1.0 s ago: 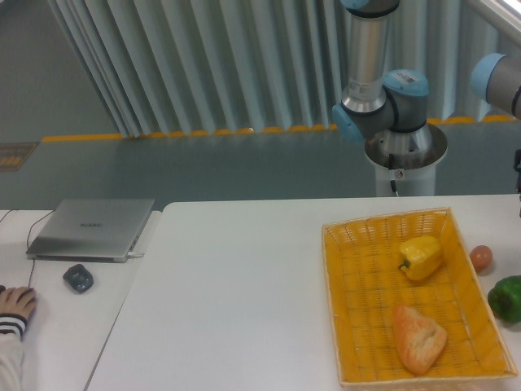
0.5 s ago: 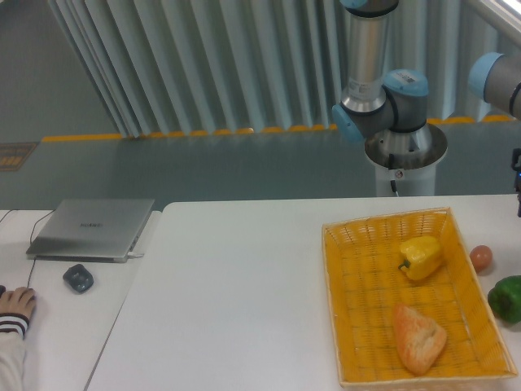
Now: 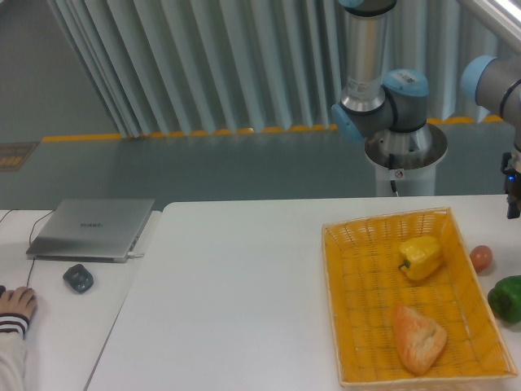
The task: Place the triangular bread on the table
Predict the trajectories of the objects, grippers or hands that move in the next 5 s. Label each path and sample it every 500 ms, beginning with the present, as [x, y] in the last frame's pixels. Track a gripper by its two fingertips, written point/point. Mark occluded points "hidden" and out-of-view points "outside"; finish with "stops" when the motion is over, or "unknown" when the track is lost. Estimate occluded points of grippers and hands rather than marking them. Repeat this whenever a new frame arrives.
triangular bread: [418, 339] [418, 339] [418, 339] [418, 339] [419, 339] [421, 341] [430, 332] [450, 313] [499, 301] hidden hidden
gripper: outside/[517, 218] [517, 256]/[489, 224] [476, 288]/[435, 263] [447, 319]/[409, 293] [443, 329]/[406, 302] [435, 332]/[407, 310] [425, 316]/[425, 316] [448, 295]/[448, 295] [506, 284]/[506, 284] outside outside

